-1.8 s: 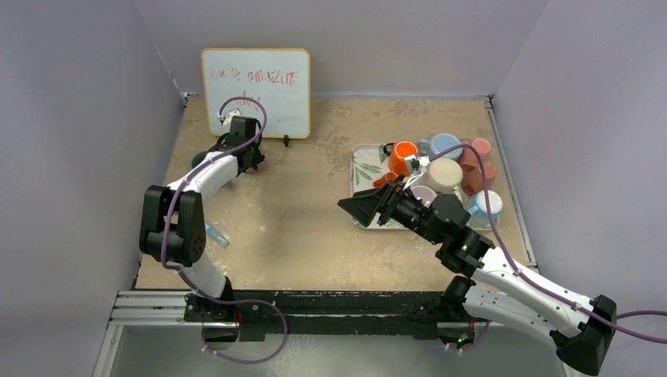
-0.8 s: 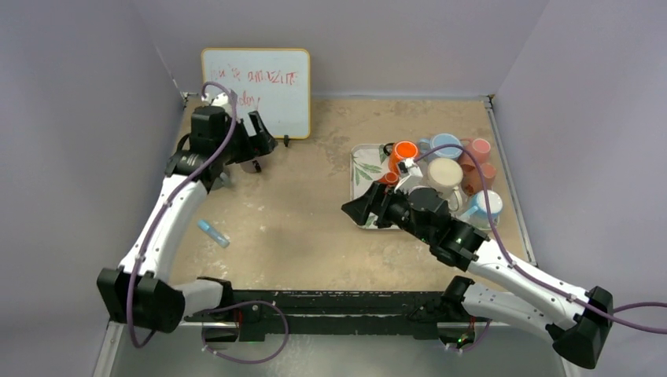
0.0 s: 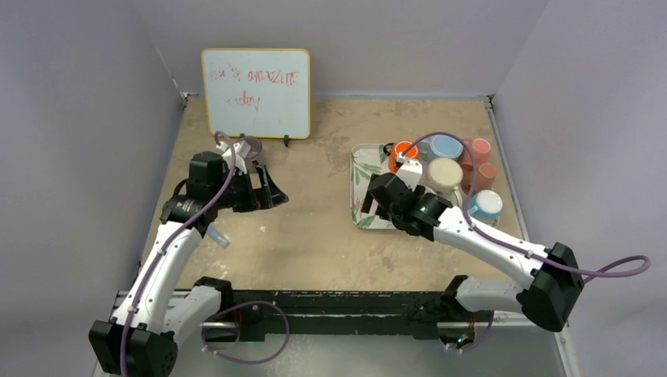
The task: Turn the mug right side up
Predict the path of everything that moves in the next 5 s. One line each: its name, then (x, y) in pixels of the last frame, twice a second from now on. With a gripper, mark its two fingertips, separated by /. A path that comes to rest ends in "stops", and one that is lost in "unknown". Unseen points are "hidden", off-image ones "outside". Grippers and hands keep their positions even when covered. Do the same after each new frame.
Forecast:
lilac mug: (419, 203) (418, 204) (417, 205) (417, 206) (416, 206) (410, 205) (401, 204) (393, 202) (390, 202) (383, 204) (374, 206)
robot's right gripper: (368, 201)/(398, 208) (402, 190)/(423, 202) (419, 186)/(445, 205) (419, 190)/(444, 209) (414, 191)/(439, 208) (405, 194)/(430, 208) (397, 199)/(419, 208) (389, 205)/(407, 210) (393, 207)/(410, 211) (384, 207)/(400, 209) (380, 213)/(399, 213)

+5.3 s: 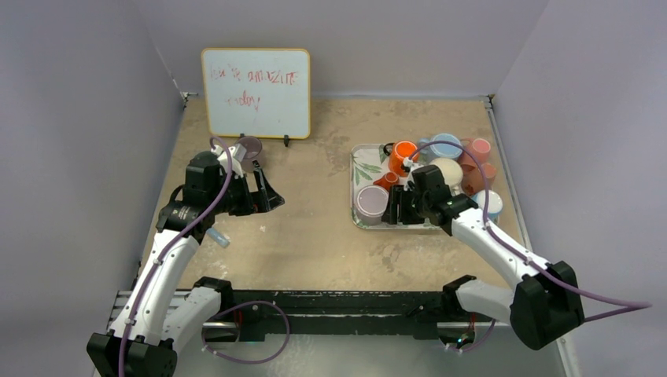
robot's right gripper: (382, 219)/(397, 218) (379, 222)/(394, 220) (378, 218)/(389, 215) (377, 216)/(383, 213) (378, 213)/(383, 212) (371, 205)/(376, 204) (373, 207)/(377, 206) (378, 214)/(384, 213) (377, 219)/(389, 218) (376, 212)/(387, 210) (379, 211)/(383, 211)

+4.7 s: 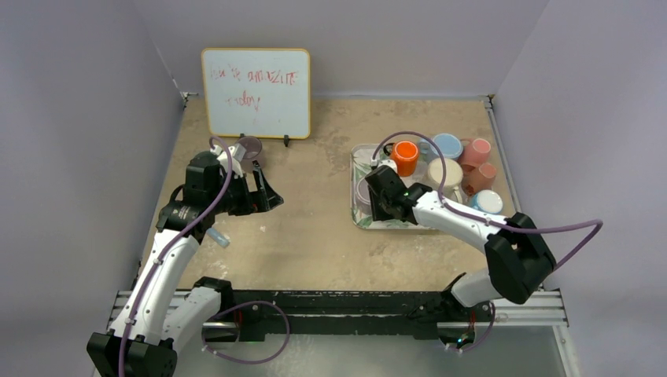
lilac mug: (370, 197) (372, 196) (369, 199) (365, 204) (359, 197) (358, 186) (358, 180) (355, 177) (352, 175) (346, 176) (331, 184)
robot's left gripper: (257, 203)/(282, 200) (257, 203)/(282, 200) (260, 203)/(283, 200) (265, 183)/(285, 184) (270, 150)/(290, 162) (333, 168)/(343, 198) (352, 177)/(359, 206) (360, 174)/(367, 197) (364, 183)/(366, 190) (361, 186)/(362, 191) (338, 181)/(340, 185)
robot's right gripper: (377, 213)/(386, 211) (380, 212)/(384, 211) (376, 208)/(380, 207) (373, 207)/(377, 207) (368, 193)/(372, 195) (370, 187)/(373, 190) (370, 182)/(372, 185) (368, 180)/(370, 184) (365, 180)/(367, 183) (362, 181)/(364, 185) (373, 173)/(380, 185)

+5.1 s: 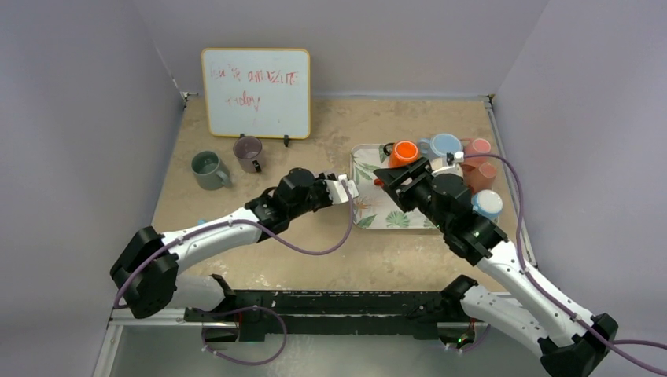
lilac mug: (325, 184) (300, 175) (236, 202) (202, 213) (198, 221) (195, 226) stops
robot's left gripper: (331, 181)/(333, 185) (308, 160)/(310, 164) (248, 185)/(250, 188) (208, 195)/(212, 198) (203, 201)/(210, 206) (184, 167)/(207, 181) (200, 141)/(236, 147) (248, 187)/(271, 182) (254, 197)/(276, 194) stops
robot's right gripper: (376, 171)/(384, 184) (381, 173)/(397, 187) (383, 179)/(400, 192) (386, 186)/(408, 196) (390, 187)/(415, 193) (380, 191)/(407, 196) (381, 189)/(409, 199) (382, 188)/(395, 199) (371, 178)/(378, 187) (381, 176)/(387, 185) (384, 176)/(389, 186)

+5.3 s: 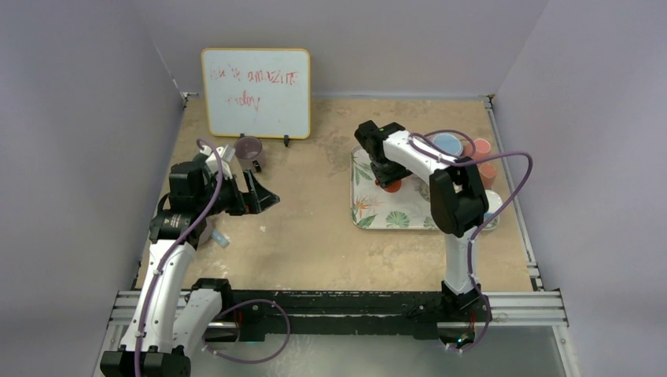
small orange mug: (391, 183) (396, 186) (398, 187) (387, 183) (360, 174) (337, 163) (319, 163) (309, 165) (304, 165) stops
robot's left gripper: (256, 199)/(278, 197) (256, 199)/(278, 197) (256, 199)/(278, 198) (252, 200)/(276, 198) (261, 200)/(279, 196) (285, 185)/(288, 180) (297, 181)/(298, 180) (299, 184)/(300, 183) stops
robot's right gripper: (384, 177)/(388, 186) (387, 186)/(390, 190) (390, 188)/(392, 190) (385, 187)/(387, 189) (353, 182)/(355, 184) (334, 169)/(335, 170) (312, 180)/(313, 181) (305, 178)/(305, 179) (300, 181)/(301, 182) stops

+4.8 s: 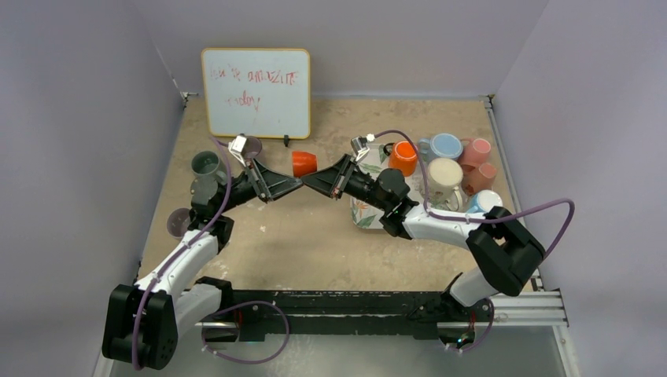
small orange mug: (304, 165) (302, 167) (301, 168) (302, 170) (302, 173) (297, 177) (293, 180) hidden hidden hidden (231, 210)
robot's left gripper: (302, 182)/(302, 181) (303, 186)/(303, 184) (304, 190)/(304, 189) (305, 190)/(305, 190) (305, 194)/(305, 193) (304, 194)/(305, 193) (300, 196)/(301, 195) (269, 202)/(272, 201) (236, 214)/(238, 212) (235, 219)/(240, 215) (235, 195)/(254, 183)
robot's right gripper: (300, 179)/(300, 180) (299, 181)/(299, 181) (298, 182)/(298, 183) (297, 184)/(298, 185) (298, 187)/(299, 188) (301, 189)/(302, 191) (304, 194)/(307, 196) (316, 191)/(321, 192) (321, 193)/(327, 194) (324, 195)/(332, 195) (331, 189)/(343, 190)

